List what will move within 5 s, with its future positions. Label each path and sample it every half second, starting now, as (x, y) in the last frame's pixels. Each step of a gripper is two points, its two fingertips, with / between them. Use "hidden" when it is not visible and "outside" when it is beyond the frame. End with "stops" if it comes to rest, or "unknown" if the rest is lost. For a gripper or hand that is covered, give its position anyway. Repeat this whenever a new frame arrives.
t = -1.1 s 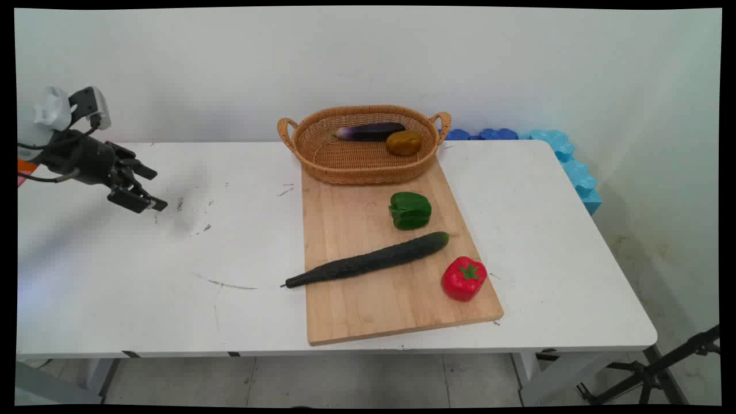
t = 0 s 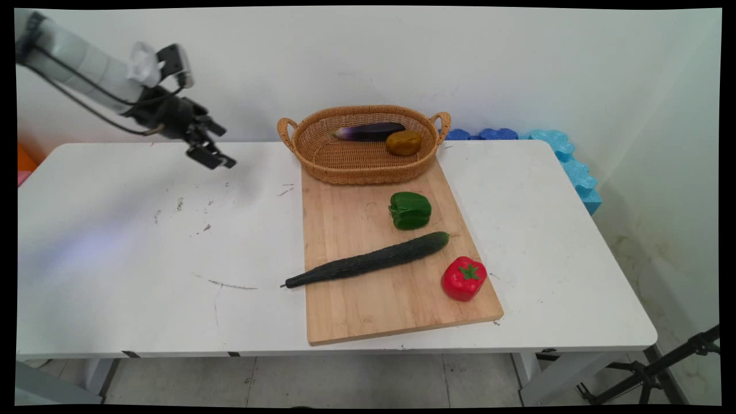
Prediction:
brown potato: (404, 143) (404, 143) (404, 143) (404, 143) (404, 143) (404, 143) (404, 143) (405, 143) (406, 143) (402, 133) (391, 130)
black robot gripper: (235, 163)/(224, 131) (282, 148)/(275, 115) (318, 140)/(314, 107) (350, 133)/(349, 102) (376, 139)/(376, 109) (393, 148)/(397, 122) (402, 151)/(405, 128) (407, 151)/(407, 130) (408, 151)/(407, 132) (402, 141)/(401, 122) (390, 138)/(388, 118)

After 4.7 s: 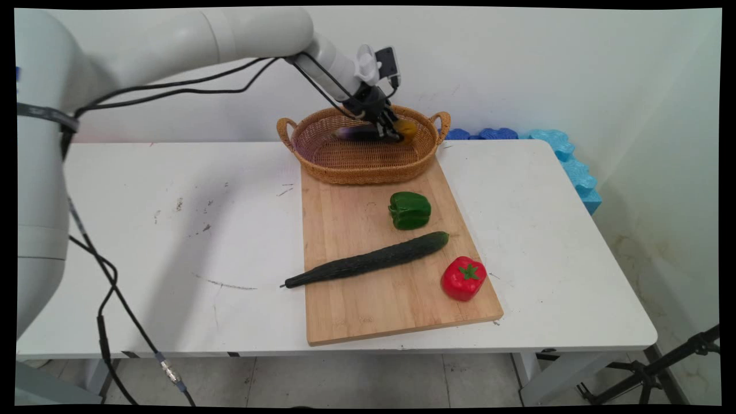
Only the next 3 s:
brown potato: (400, 129) (386, 130) (371, 135) (350, 168) (333, 197) (337, 207) (342, 217)
black robot gripper: (400, 138)/(399, 118) (385, 139)/(382, 118) (370, 143)/(365, 123) (350, 176)/(345, 154) (333, 206)/(328, 183) (338, 219)/(333, 190) (343, 231)/(338, 197)

